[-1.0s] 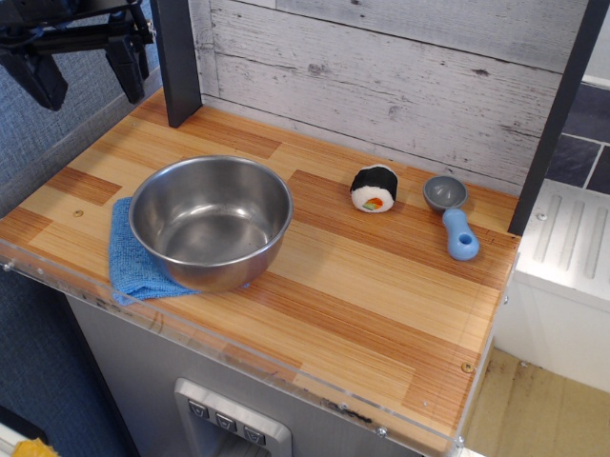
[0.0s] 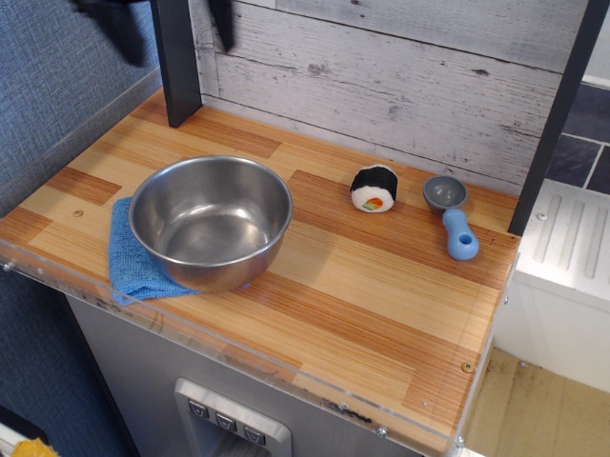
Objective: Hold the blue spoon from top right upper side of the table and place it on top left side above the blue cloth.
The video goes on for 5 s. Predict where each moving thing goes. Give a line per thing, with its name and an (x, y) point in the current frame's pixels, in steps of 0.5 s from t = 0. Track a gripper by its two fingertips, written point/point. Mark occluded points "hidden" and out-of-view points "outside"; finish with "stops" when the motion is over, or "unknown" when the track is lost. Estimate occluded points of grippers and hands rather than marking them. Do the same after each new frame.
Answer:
blue-handled spoon with gray scoop: (452, 217) (452, 217) (452, 217) (452, 217) (452, 217) (442, 214) (446, 214) (439, 202) (436, 157) (343, 82) (251, 40)
black robot gripper: (136, 65)/(228, 49) (258, 129)/(346, 113) (336, 193)/(419, 184) (381, 225)/(459, 213) (394, 248)/(467, 239) (416, 256)/(483, 251) (428, 253)/(470, 251) (419, 241)/(461, 239) (416, 196)/(461, 192) (324, 119)/(368, 112) (234, 76)/(274, 68)

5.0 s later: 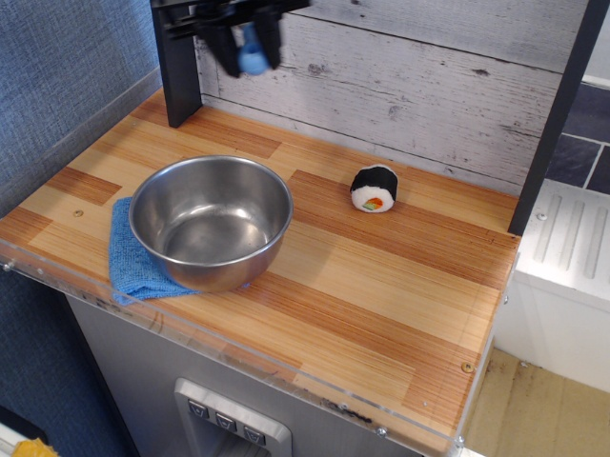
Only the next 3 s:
blue-handled spoon with gray scoop: (251, 40) (194, 62) (175, 109) (166, 143) (163, 151) stops
black robot gripper: (234, 76)/(274, 68) (178, 96)/(216, 91) (159, 144)/(194, 141) (149, 172)/(185, 167) (143, 179)/(184, 171) (134, 179)/(192, 166) (143, 158)/(208, 150)

